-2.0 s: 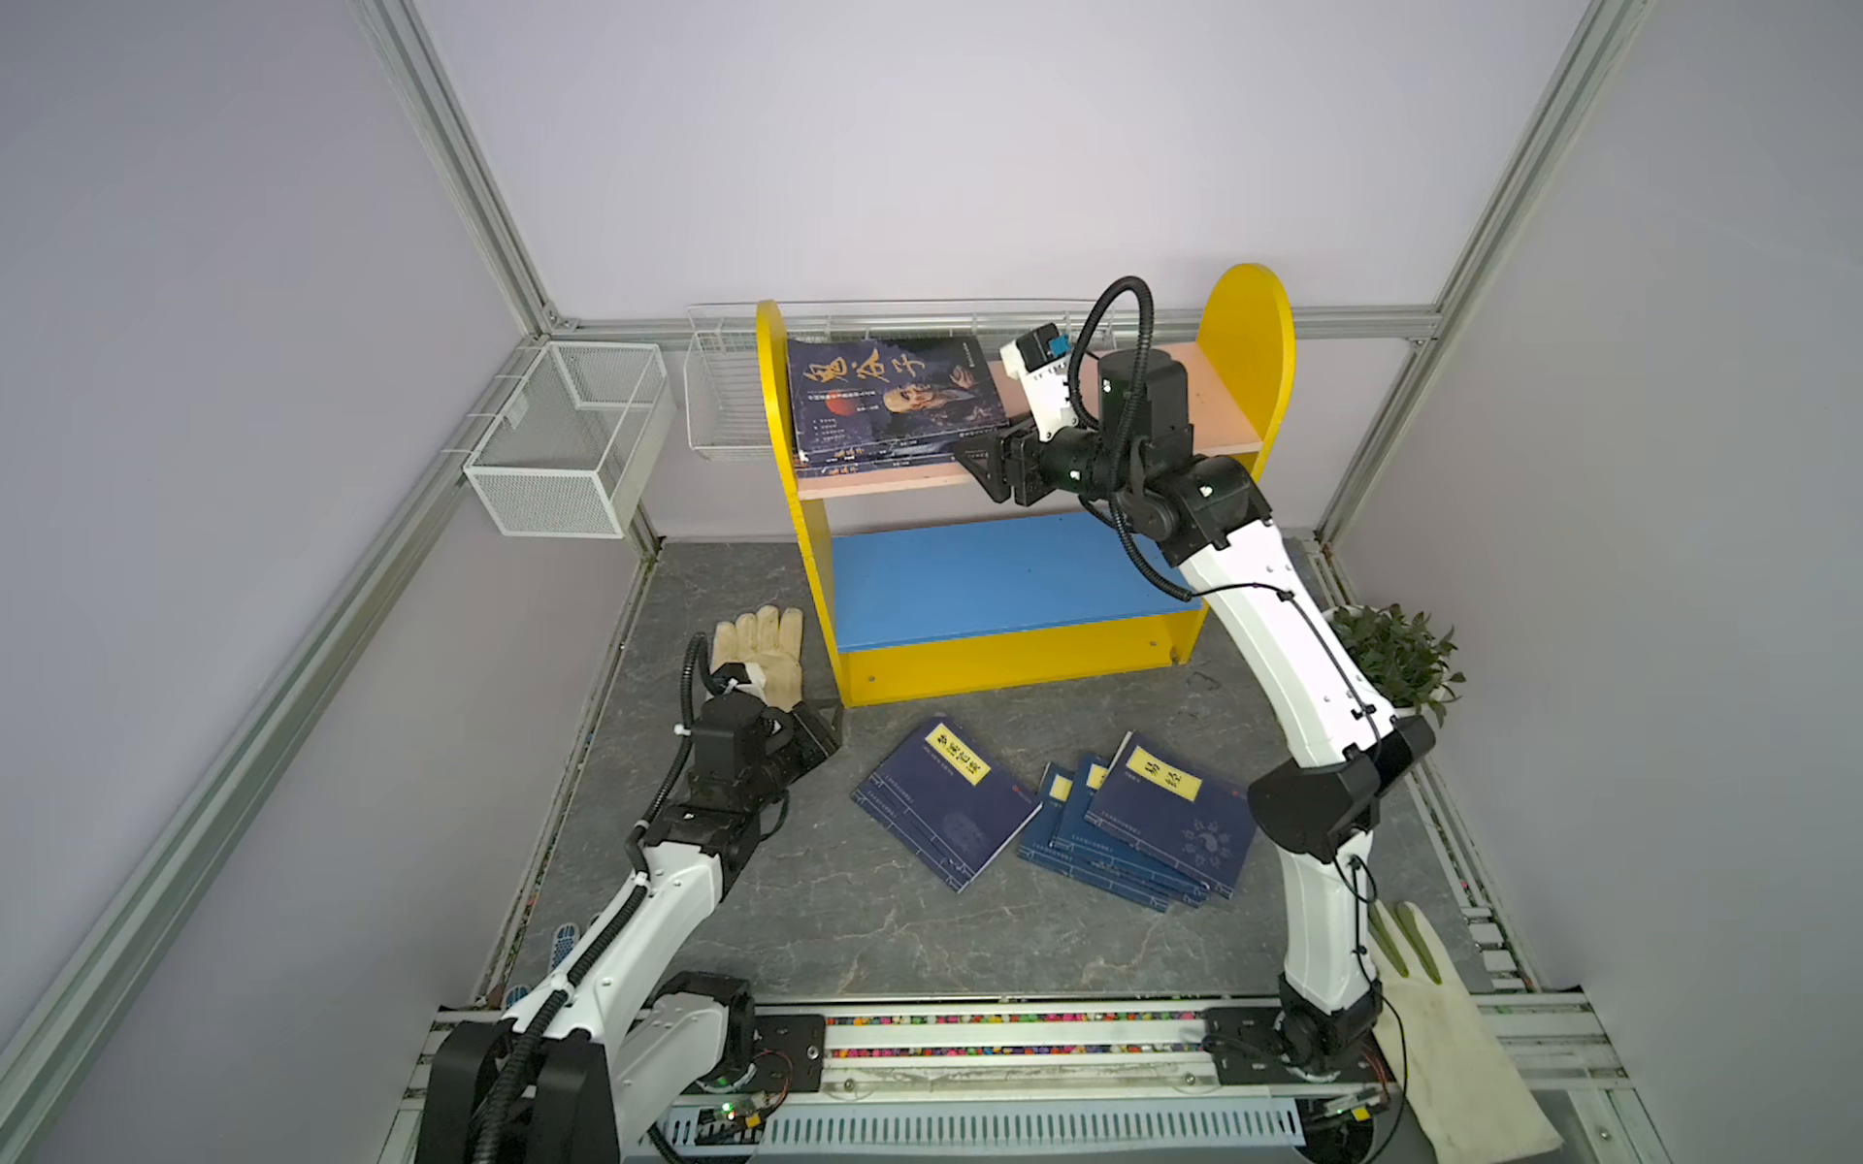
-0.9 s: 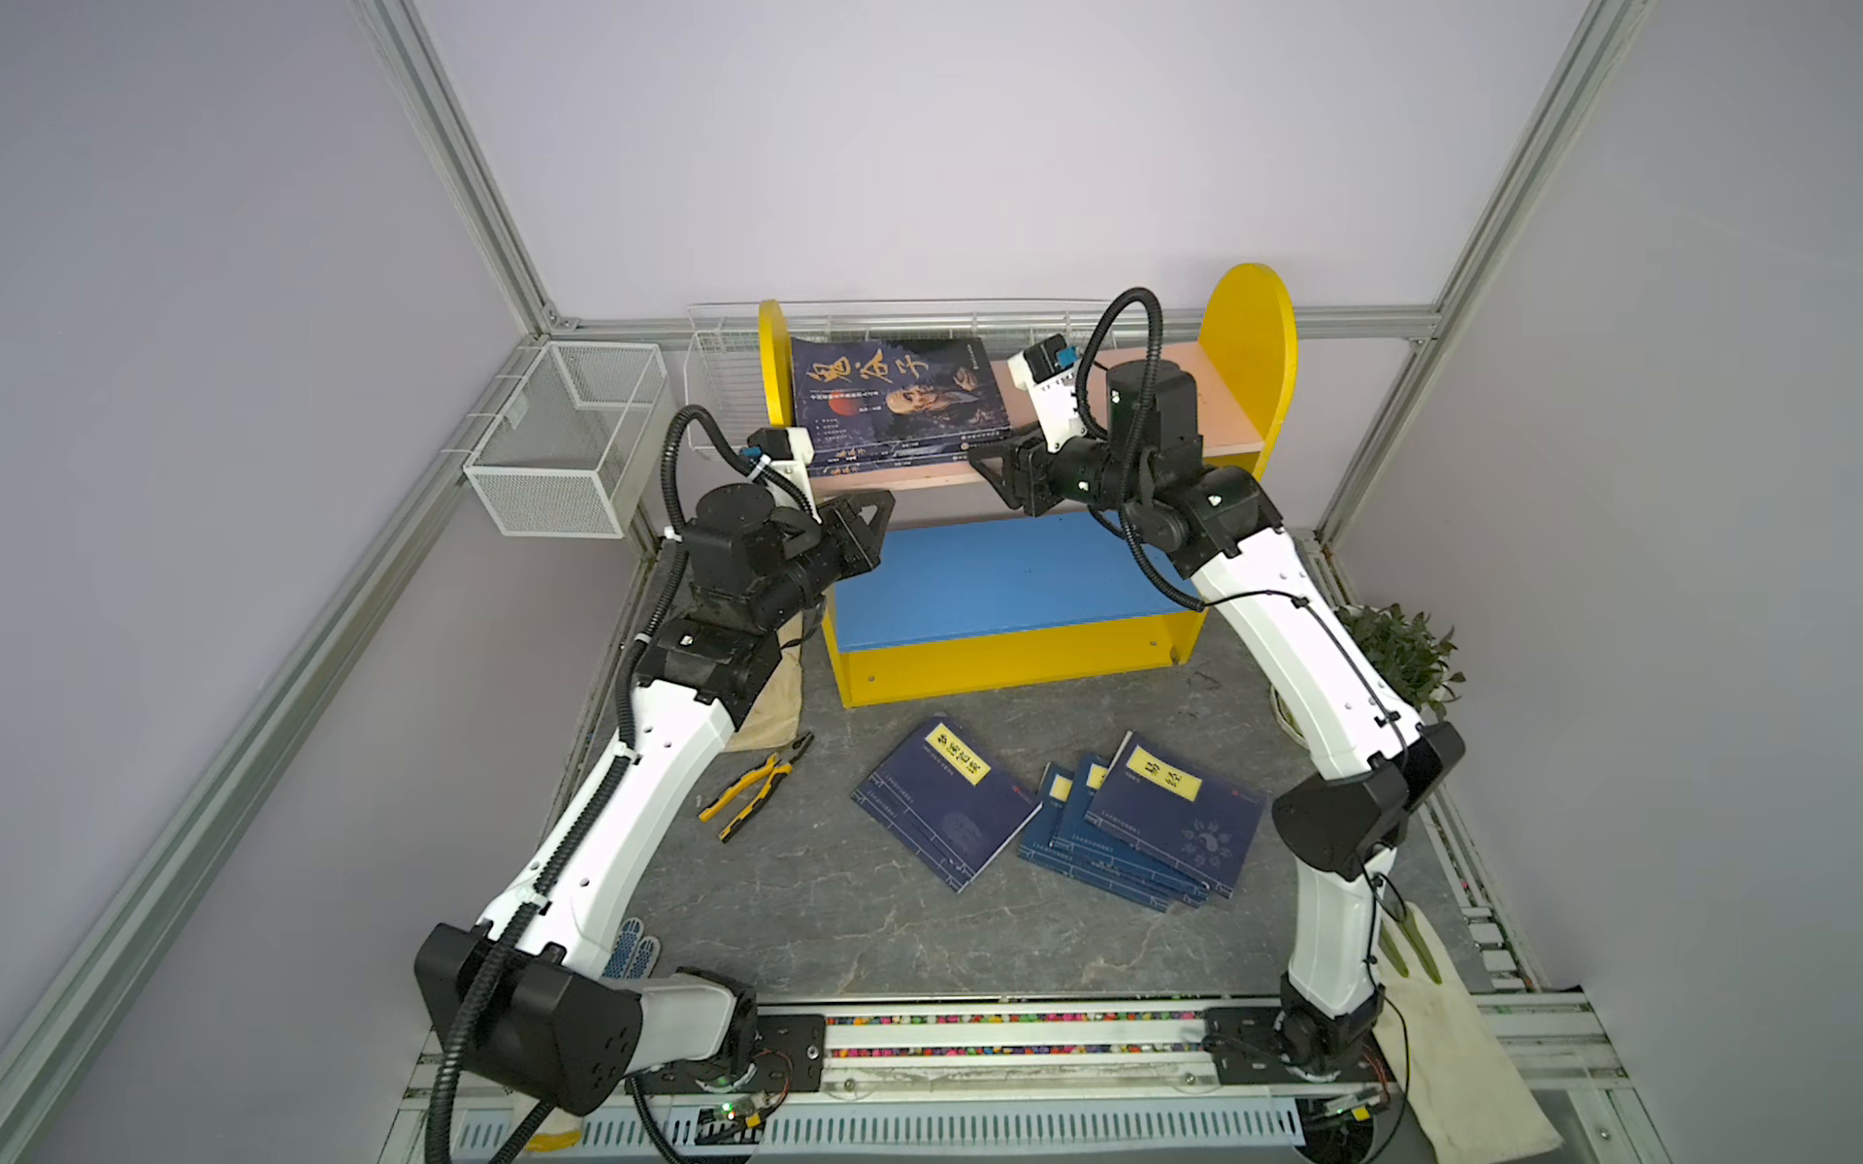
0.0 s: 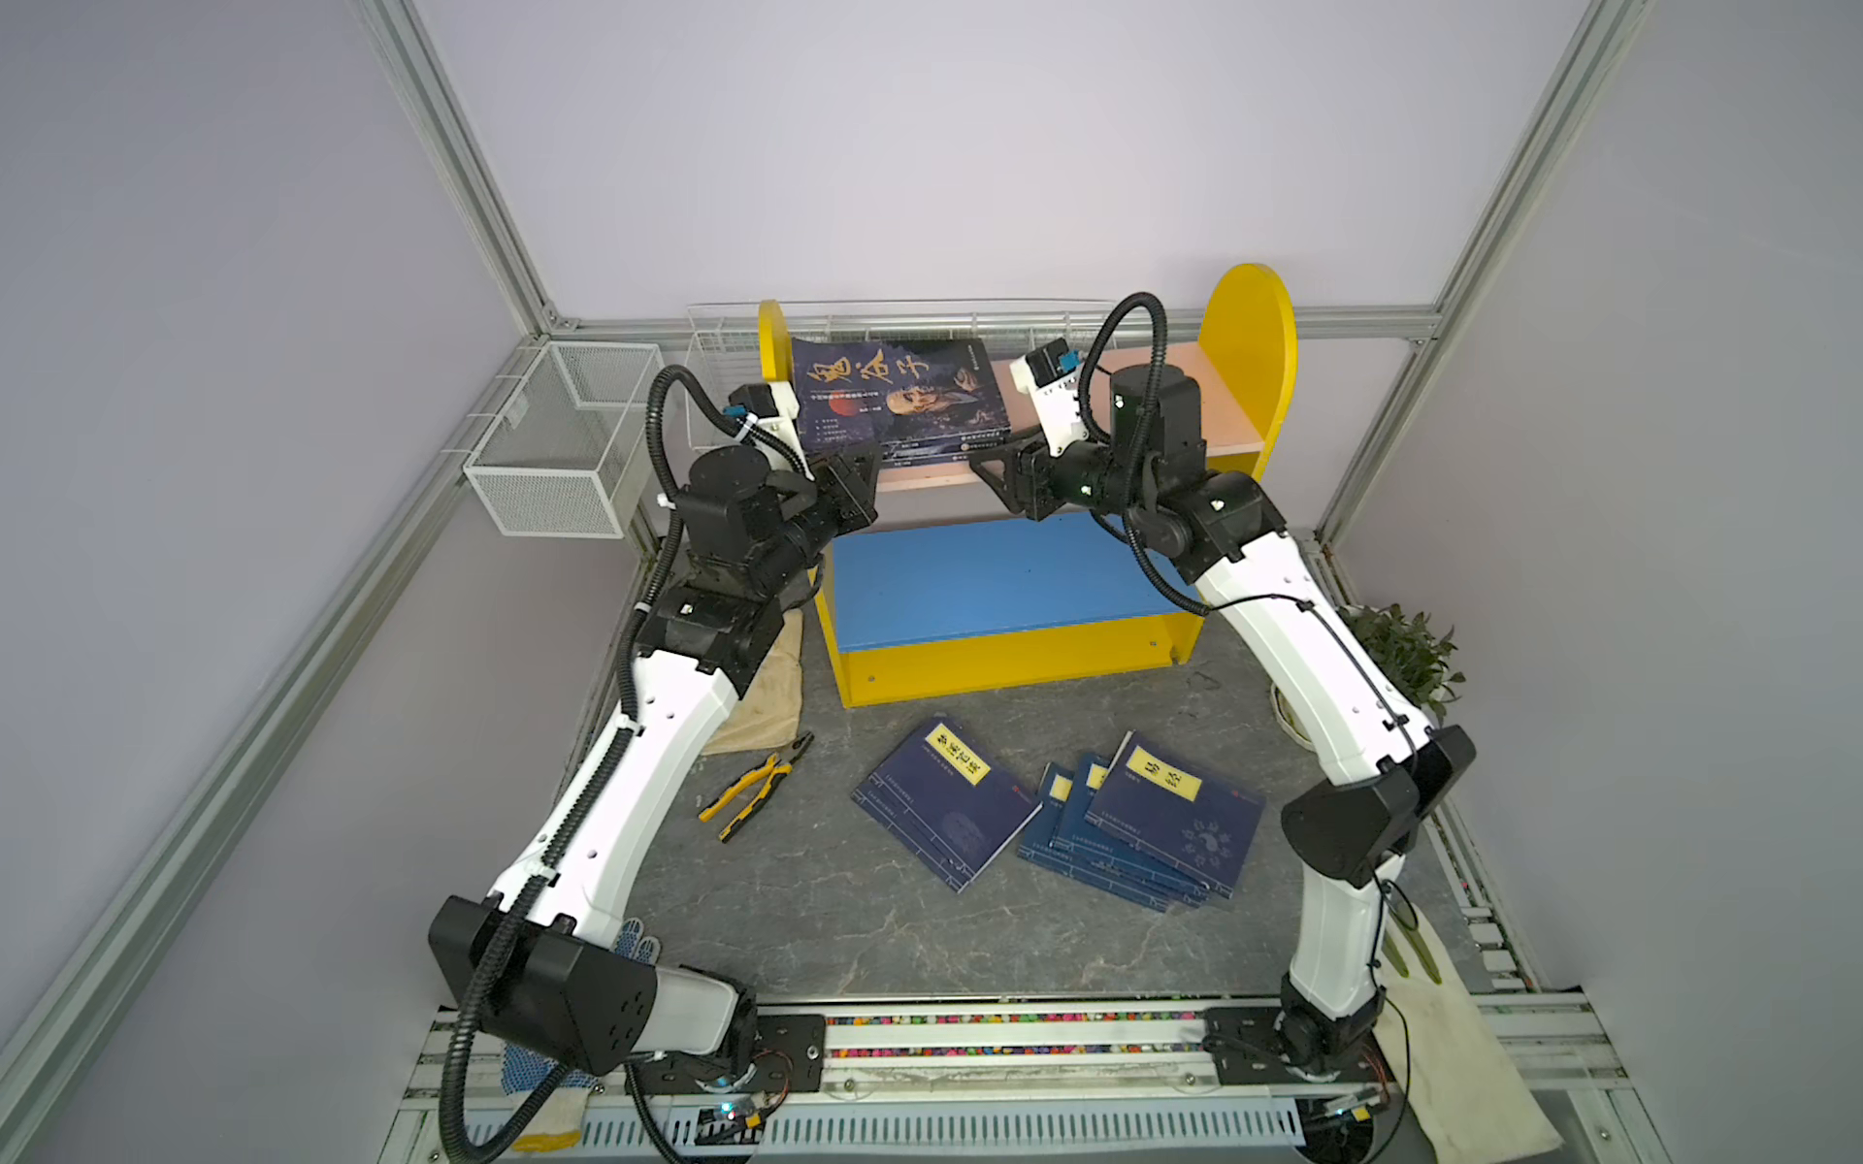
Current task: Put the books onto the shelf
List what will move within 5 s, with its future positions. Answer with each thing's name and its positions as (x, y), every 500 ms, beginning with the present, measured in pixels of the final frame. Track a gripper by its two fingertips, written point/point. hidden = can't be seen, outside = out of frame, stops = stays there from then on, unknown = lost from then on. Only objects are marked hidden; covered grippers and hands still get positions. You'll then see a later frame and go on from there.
blue book with yellow label: (949, 794) (949, 794) (949, 794) (949, 794) (949, 794) (949, 794) (949, 794) (949, 794) (962, 769) (974, 744) (980, 740)
robot's left gripper: (876, 449)/(878, 448) (875, 446)/(878, 445) (878, 451)/(880, 450) (833, 534)/(836, 534) (853, 724)/(901, 718) (877, 771)/(920, 771) (890, 774)/(929, 775) (879, 763)/(923, 761) (888, 767)/(926, 767) (899, 773)/(933, 773) (908, 774)/(937, 774)
robot's right gripper: (970, 462)/(1001, 444) (970, 462)/(1001, 444) (971, 461)/(1002, 444) (1032, 575)/(1084, 543) (1007, 836)/(1047, 800) (1000, 837)/(1038, 812) (976, 733)/(998, 726) (1018, 849)/(1049, 831) (1005, 802)/(1032, 793) (1002, 728)/(1040, 721) (1019, 768)/(1050, 769)

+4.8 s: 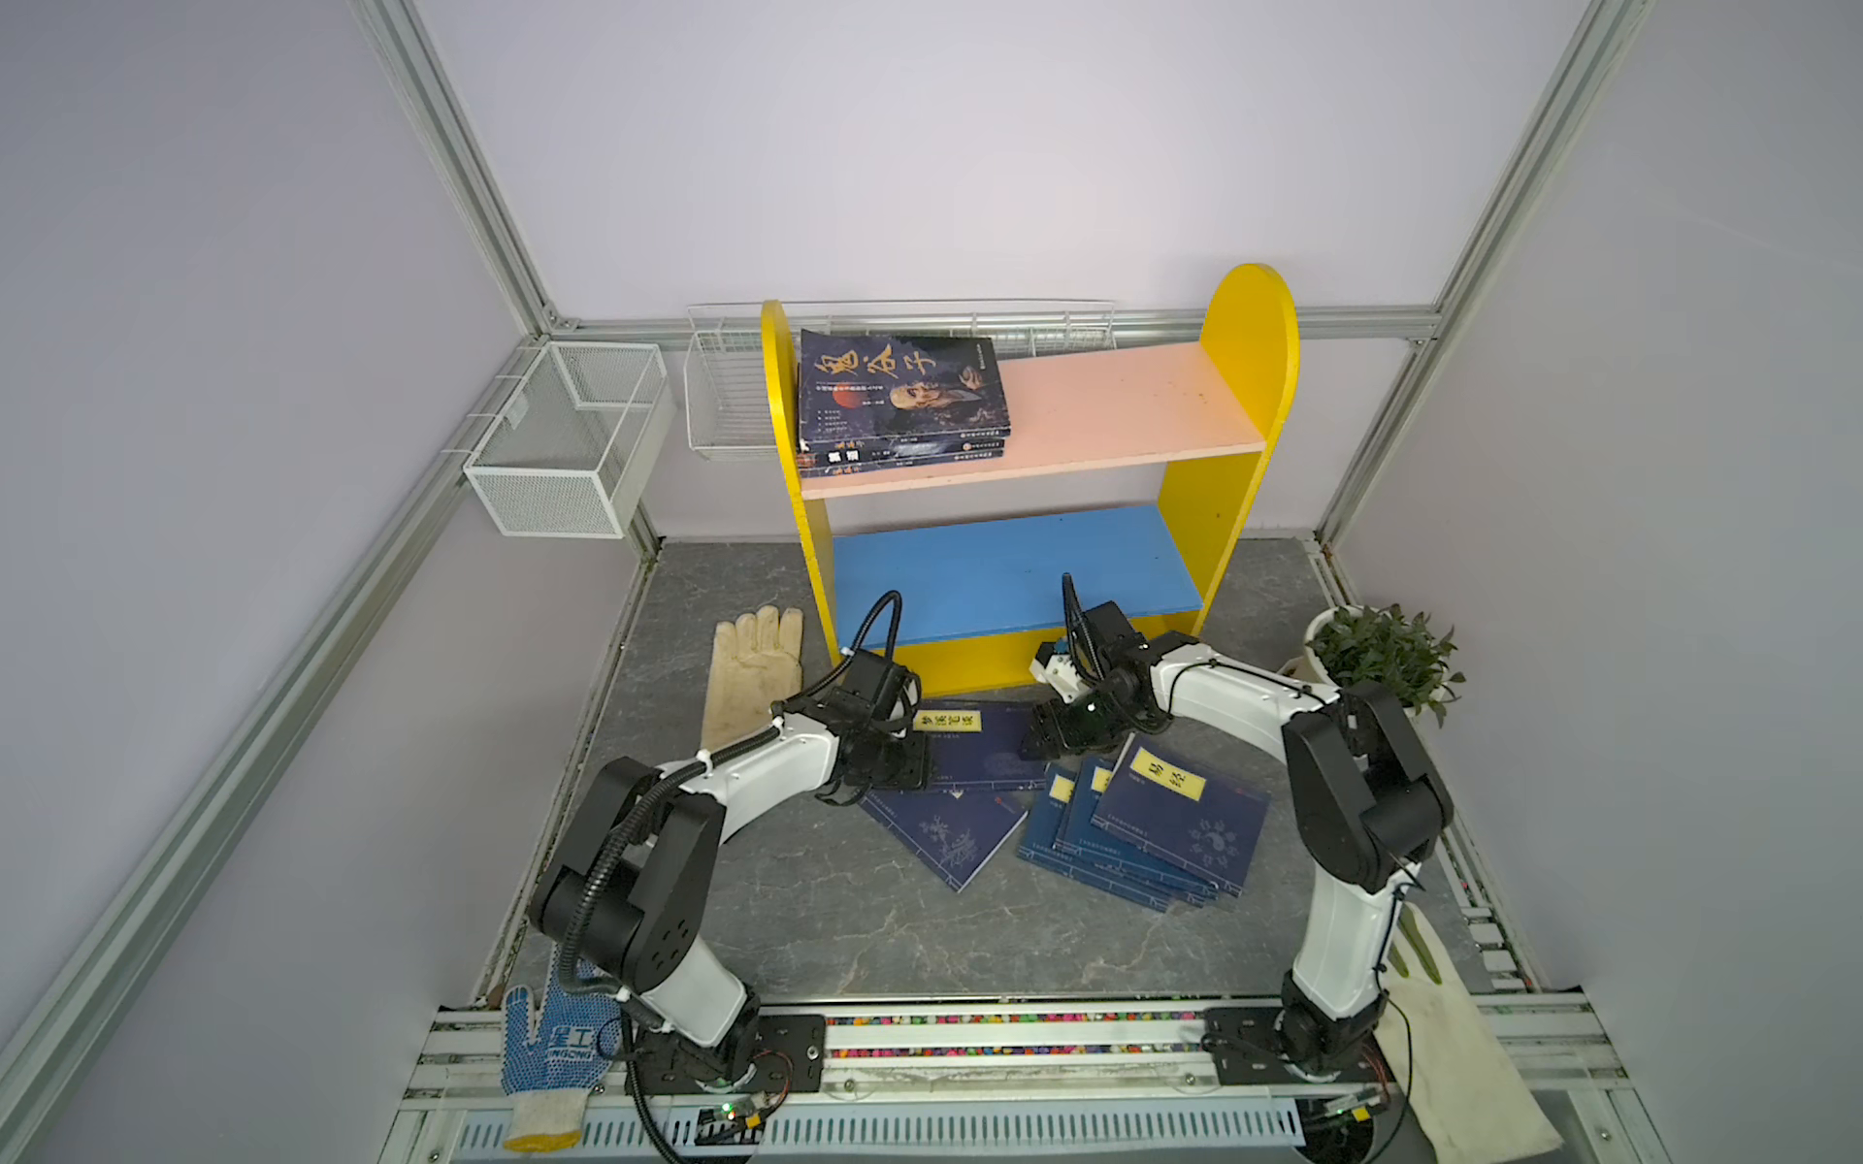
blue book with yellow label: (978, 742) (984, 736) (969, 725) (967, 735) (972, 646) (947, 612) (920, 598) stops
robot's left gripper: (904, 773)/(938, 773) (908, 773)/(931, 774) (911, 769)/(933, 769) (900, 772)/(932, 772) (760, 760)/(799, 730) (767, 787)/(802, 755) (778, 788)/(814, 759) (788, 780)/(825, 754) (816, 768)/(856, 748) (847, 776)/(887, 762) (858, 783)/(896, 774)
robot's right gripper: (1021, 755)/(1058, 751) (1016, 761)/(1034, 765) (1011, 716)/(1021, 718) (1022, 729)/(1024, 729) (1041, 661)/(1043, 661) (991, 591)/(993, 592) (961, 592)/(963, 594) (937, 606)/(968, 611) (988, 654)/(1034, 642) (1009, 859)/(1046, 819) (1000, 812)/(1041, 777)

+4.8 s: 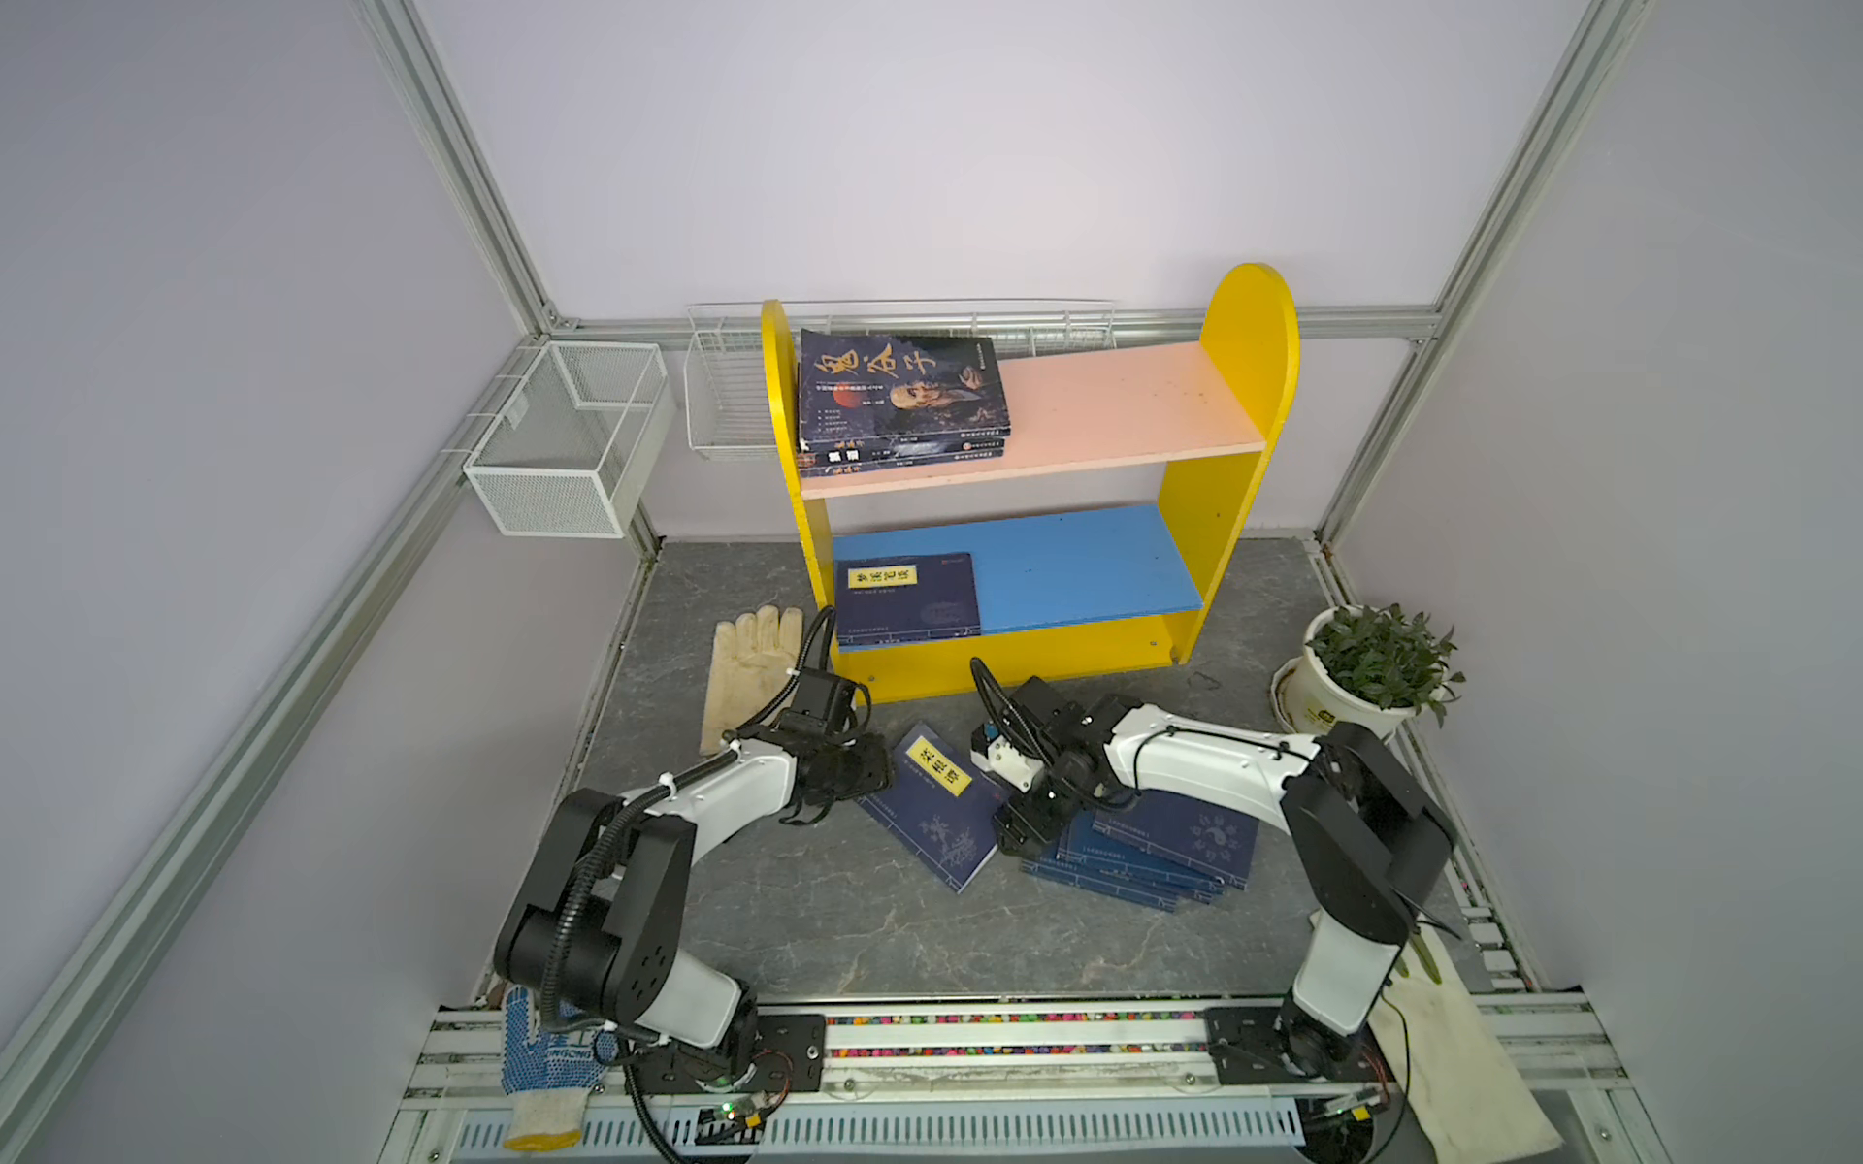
blue book with yellow label: (940, 803) (950, 784) (959, 766) (969, 748) (972, 742) (964, 736) (964, 745) (964, 722) (964, 681) (956, 648) (952, 643)
robot's left gripper: (855, 781)/(895, 770) (889, 789)/(923, 786) (895, 791)/(927, 788) (896, 787)/(925, 785) (898, 783)/(919, 781) (898, 783)/(918, 781) (896, 785)/(917, 783) (850, 736)/(889, 711) (883, 730)/(911, 706) (901, 714)/(922, 697) (909, 677)/(920, 666)
robot's right gripper: (1004, 848)/(1042, 808) (1009, 743)/(1054, 726) (1029, 727)/(1071, 722) (1009, 721)/(1043, 717) (997, 733)/(1024, 731) (984, 712)/(1007, 707) (984, 706)/(988, 705) (1005, 684)/(1007, 684) (1017, 647)/(1017, 646) (1018, 612)/(1019, 612) (1019, 613)/(1019, 613)

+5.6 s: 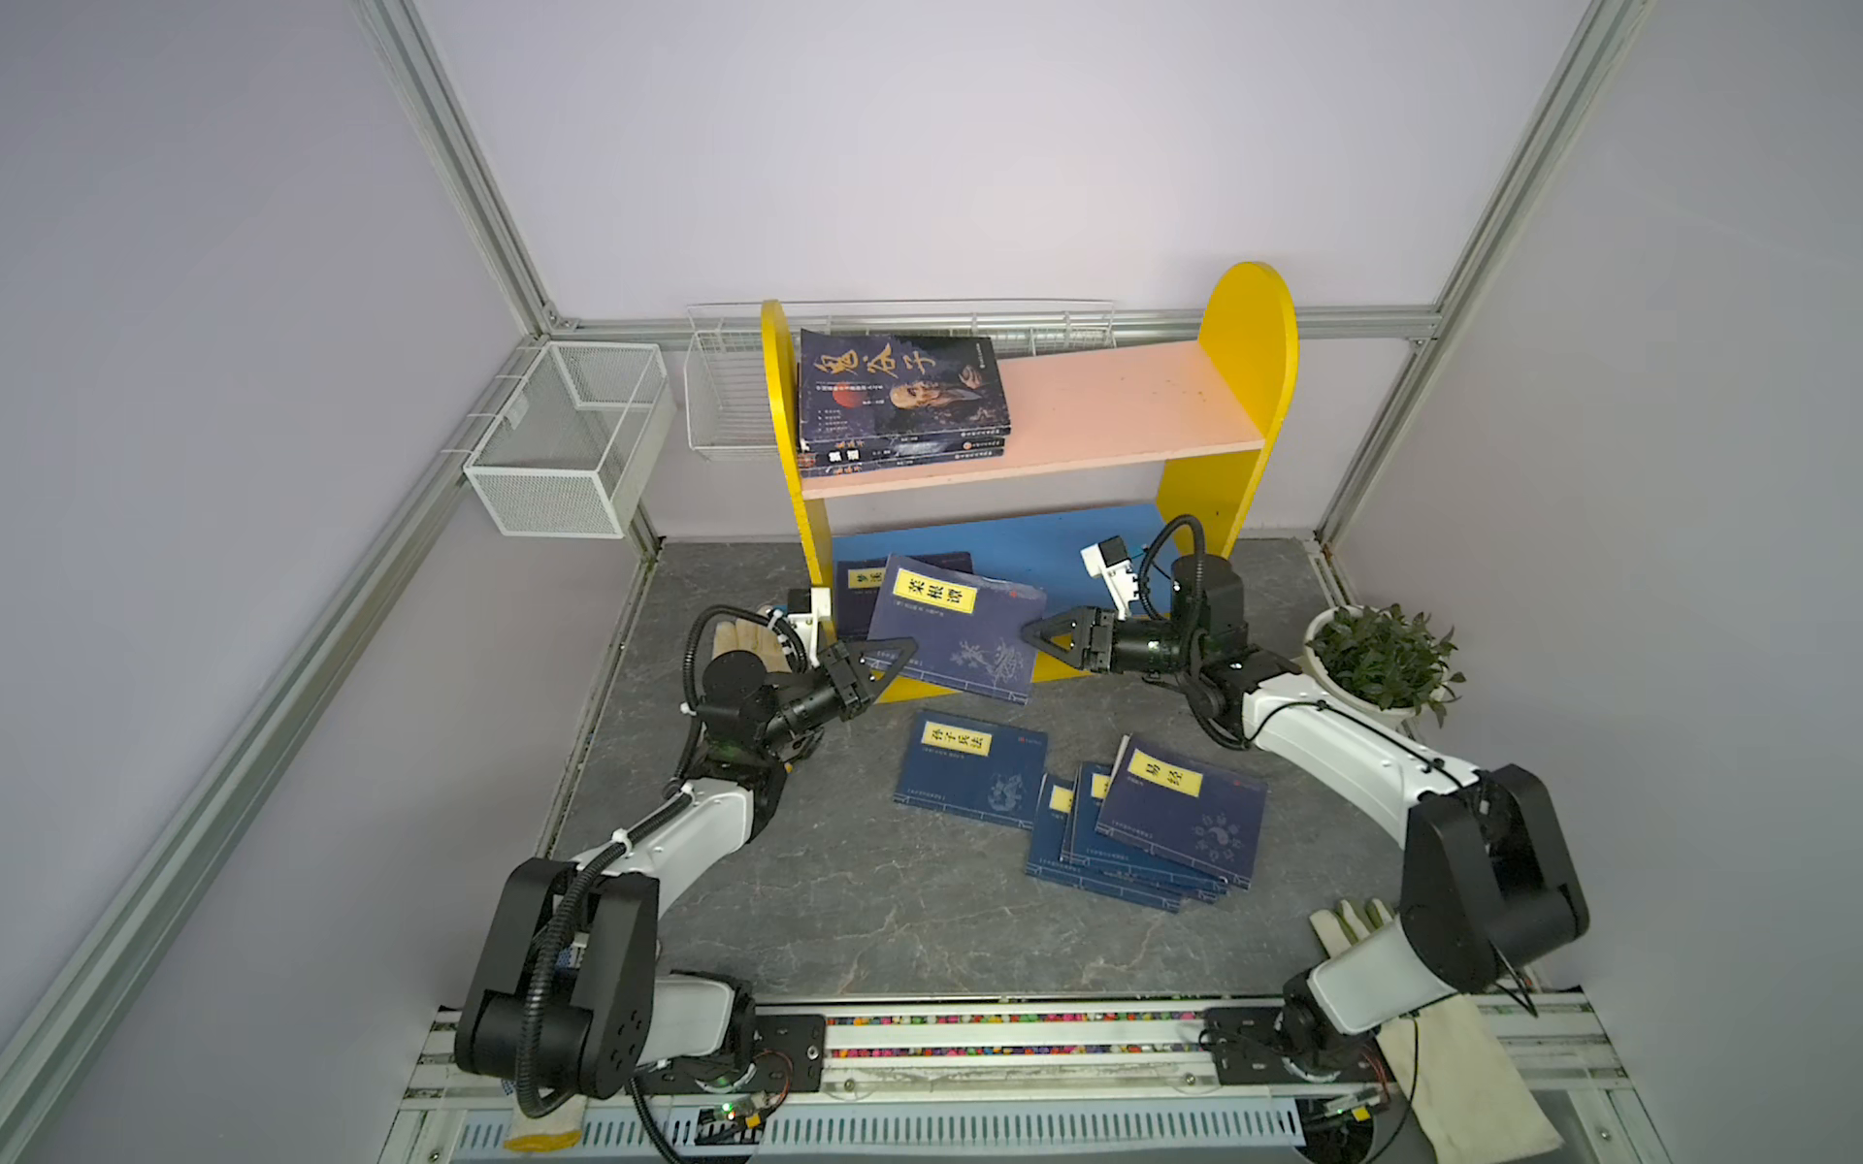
blue book with yellow label: (955, 626) (935, 589) (943, 571) (944, 572) (919, 581) (906, 587) stops
robot's left gripper: (912, 648)/(913, 647) (894, 616)/(895, 614) (886, 627)/(893, 613) (767, 717)/(794, 673) (755, 773)/(783, 723) (758, 777)/(786, 728) (763, 776)/(791, 728) stops
robot's right gripper: (1022, 632)/(1038, 637) (1003, 632)/(1007, 634) (1002, 611)/(1003, 613) (1005, 601)/(1007, 603) (979, 605)/(981, 607) (965, 610)/(968, 613) (958, 615)/(990, 617) (960, 644)/(1000, 625) (947, 650)/(985, 623) (947, 638)/(979, 618) (949, 633)/(979, 617)

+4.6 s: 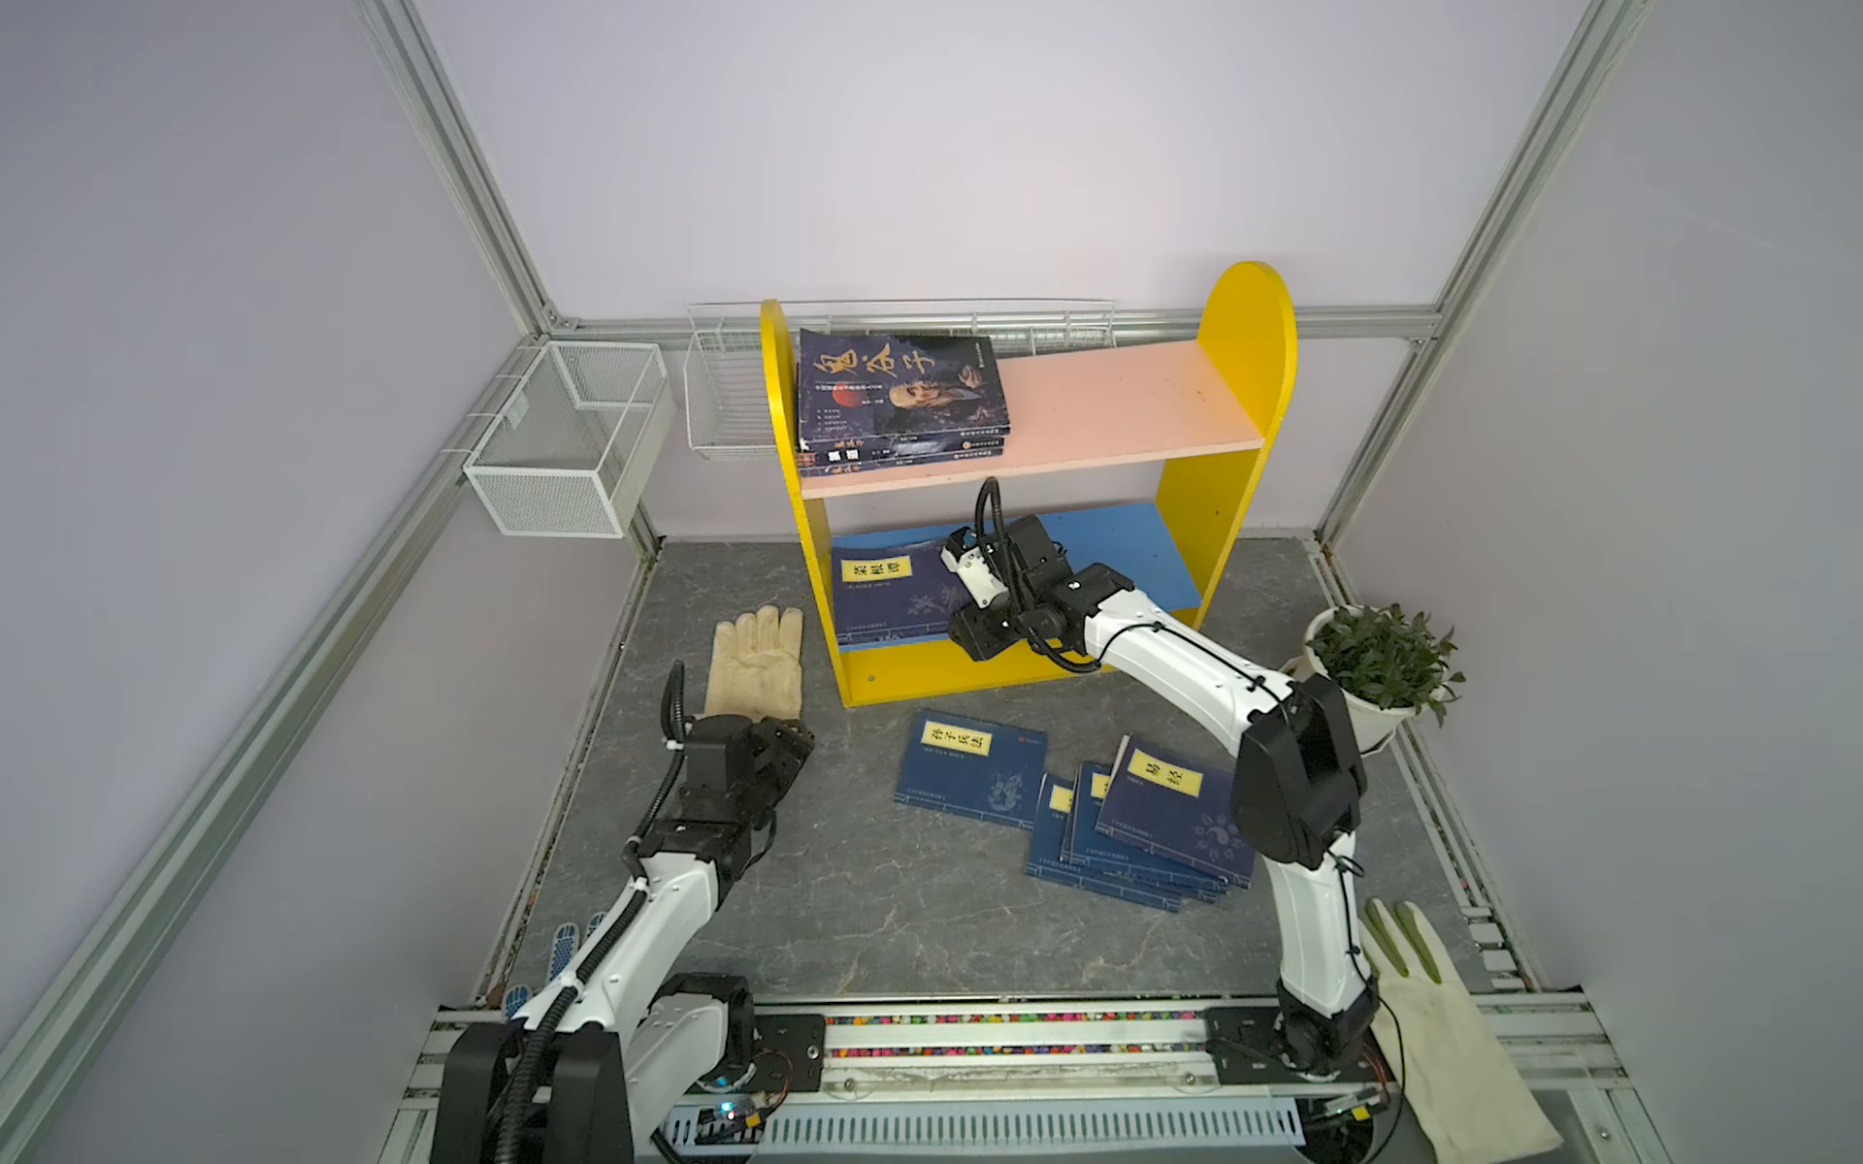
blue book with yellow label: (969, 768) (969, 768) (969, 768) (951, 767) (923, 765) stops
blue book with yellow label: (1179, 809) (1179, 809) (1179, 809) (1139, 794) (1080, 771) (1071, 757) (1081, 758) stops
blue book with yellow label: (1144, 829) (1144, 829) (1144, 829) (1116, 818) (1074, 800) (1073, 792) (1082, 792) stops
blue book with yellow label: (1109, 838) (1109, 838) (1109, 838) (1094, 832) (1071, 824) stops
robot's left gripper: (771, 774)/(799, 726) (773, 770)/(803, 724) (873, 695)/(921, 677) (1016, 717)/(1068, 743) (1013, 749)/(1061, 776) (993, 767)/(1025, 782) (1009, 767)/(1031, 777) stops
robot's right gripper: (951, 635)/(979, 618) (944, 638)/(983, 617) (1101, 689)/(1157, 692) (1202, 815)/(1259, 851) (1101, 779)/(1142, 794) (1101, 749)/(1139, 765) (1114, 770)/(1148, 788) (1121, 744)/(1156, 757) (1116, 748)/(1153, 761) (1110, 757)/(1146, 769) (1118, 780)/(1156, 792)

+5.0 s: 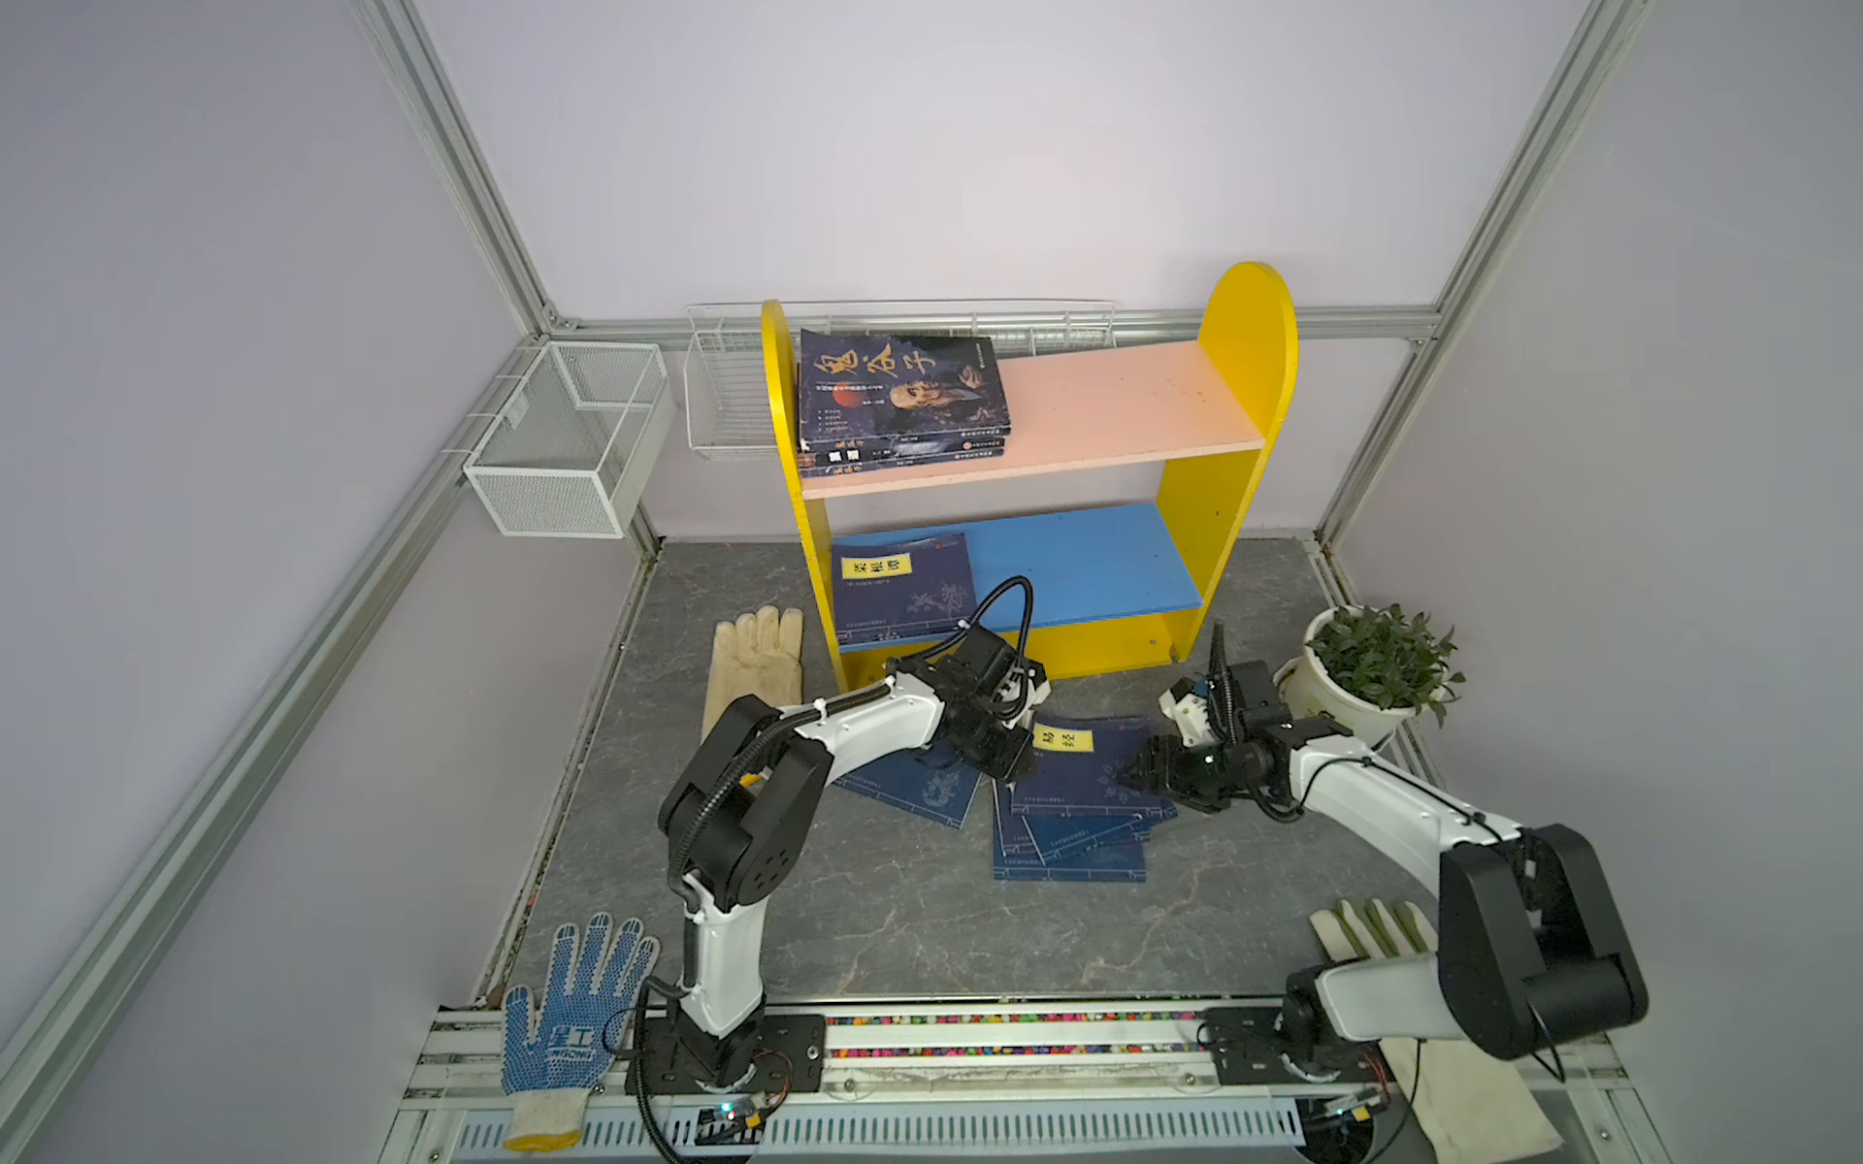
blue book with yellow label: (1089, 765) (1089, 765) (1086, 761) (1077, 747) (1071, 713) (1062, 667) (1033, 652) (1030, 649) (1028, 643) (994, 619) (937, 567)
robot's left gripper: (1021, 768)/(1034, 775) (1021, 768)/(1034, 774) (1019, 768)/(1032, 775) (1012, 766)/(1027, 772) (952, 729)/(992, 726) (979, 708)/(995, 691) (993, 698)/(997, 694) (992, 685)/(993, 684) (988, 682)/(989, 681) (899, 677)/(931, 668) (731, 766)/(768, 719)
robot's right gripper: (1118, 780)/(1156, 792) (1118, 785)/(1155, 798) (1113, 775)/(1144, 787) (1122, 760)/(1127, 762) (1132, 720)/(1134, 721) (1124, 681)/(1125, 681) (1091, 670)/(1092, 670) (1110, 671)/(1134, 682) (1093, 673)/(1097, 676) (1088, 649)/(1089, 650) (1003, 590)/(1005, 591)

